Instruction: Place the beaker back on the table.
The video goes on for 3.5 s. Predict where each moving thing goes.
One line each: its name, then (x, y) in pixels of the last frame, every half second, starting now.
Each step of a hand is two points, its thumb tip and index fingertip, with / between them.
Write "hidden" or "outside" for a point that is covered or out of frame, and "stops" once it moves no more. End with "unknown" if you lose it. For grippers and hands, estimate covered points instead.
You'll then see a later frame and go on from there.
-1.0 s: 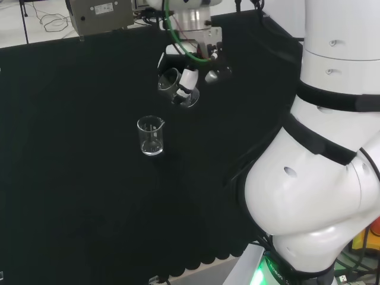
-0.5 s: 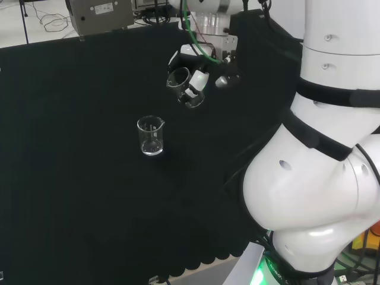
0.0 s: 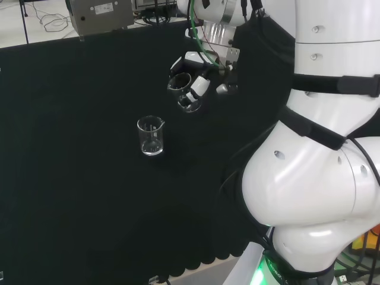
clear glass beaker: (185, 93) (179, 99) (179, 105) stops
five-fingered robot hand: (181, 104)/(170, 83) (176, 109)/(166, 88) (177, 114)/(166, 95) (177, 117)/(167, 98) (176, 116)/(167, 97) (175, 115)/(166, 94) (174, 112)/(162, 86) (172, 109)/(157, 77)

